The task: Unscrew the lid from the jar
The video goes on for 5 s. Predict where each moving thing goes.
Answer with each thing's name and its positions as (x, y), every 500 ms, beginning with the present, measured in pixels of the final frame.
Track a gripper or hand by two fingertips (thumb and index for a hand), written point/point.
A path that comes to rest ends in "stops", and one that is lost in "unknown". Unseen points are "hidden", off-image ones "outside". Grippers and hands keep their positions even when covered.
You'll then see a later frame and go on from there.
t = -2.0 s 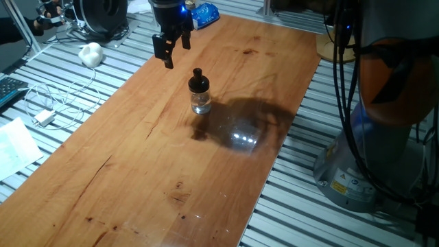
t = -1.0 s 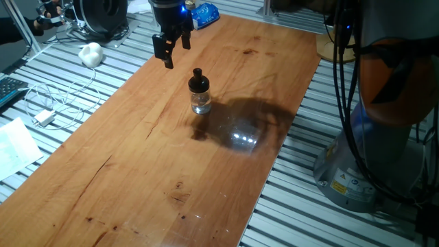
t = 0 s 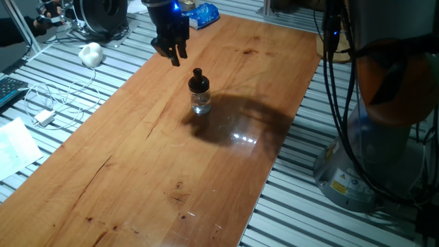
gripper: (176, 65)/(183, 58) (180, 62)/(180, 62) (180, 62)/(180, 62) (180, 62)/(180, 62) (179, 62)/(181, 61) (178, 62)/(189, 55) (183, 58)/(201, 46) (185, 60)/(203, 48) (185, 60)/(203, 48) (185, 64)/(206, 50) (185, 70)/(207, 56)

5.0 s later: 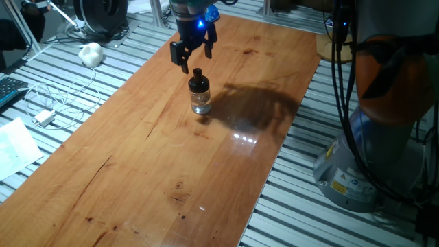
human hand: outside outside outside outside outside outside outside outside outside (289, 48)/(284, 49) (222, 97)/(205, 85)
gripper: (186, 72)/(208, 58) (185, 77)/(207, 64) (186, 81)/(207, 67) (186, 84)/(208, 70) (186, 86)/(208, 72) (187, 88)/(208, 75) (187, 90)/(209, 77) (187, 90)/(209, 77) (189, 90)/(208, 80) stops

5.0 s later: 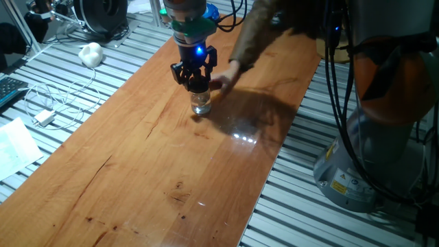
human hand: (222, 97)/(205, 85) (210, 108)/(190, 103) (209, 108)/(189, 104) (210, 108)/(188, 105) (210, 108)/(190, 106) stops
gripper: (189, 90)/(208, 81) (190, 90)/(207, 81) (191, 91)/(206, 80) (192, 91)/(205, 80) (194, 92)/(204, 79) (194, 92)/(203, 79) (194, 92)/(203, 79) (193, 92)/(204, 78) (192, 93)/(205, 75) (190, 91)/(207, 74) (187, 85)/(208, 70)

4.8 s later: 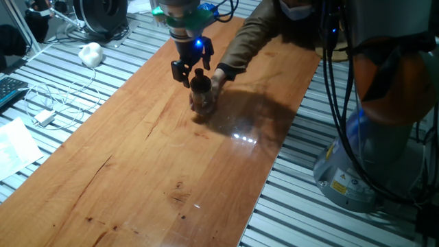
gripper: (188, 87)/(207, 71) (186, 83)/(208, 69) (184, 81)/(209, 70) (181, 78)/(208, 71) (180, 75)/(208, 71) (183, 75)/(211, 74) (185, 75)/(212, 77) (187, 74)/(212, 79) (188, 75)/(211, 82) stops

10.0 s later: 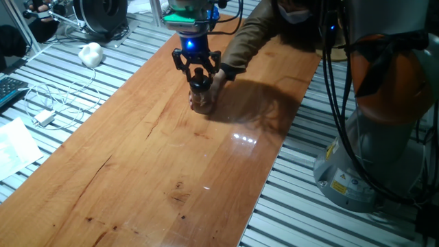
human hand: (213, 108)/(192, 108) (213, 108)/(192, 108) (213, 108)/(193, 108) (214, 108)/(193, 108) (214, 107)/(193, 108) (215, 107)/(193, 108) (215, 106)/(192, 106) (217, 103)/(191, 105) (217, 96)/(200, 94) (232, 79)/(226, 73) (271, 53)/(264, 48)
gripper: (192, 82)/(210, 83) (192, 83)/(211, 82) (192, 84)/(211, 81) (192, 85)/(211, 80) (192, 86)/(210, 79) (192, 87)/(208, 78) (193, 87)/(207, 76) (193, 87)/(206, 74) stops

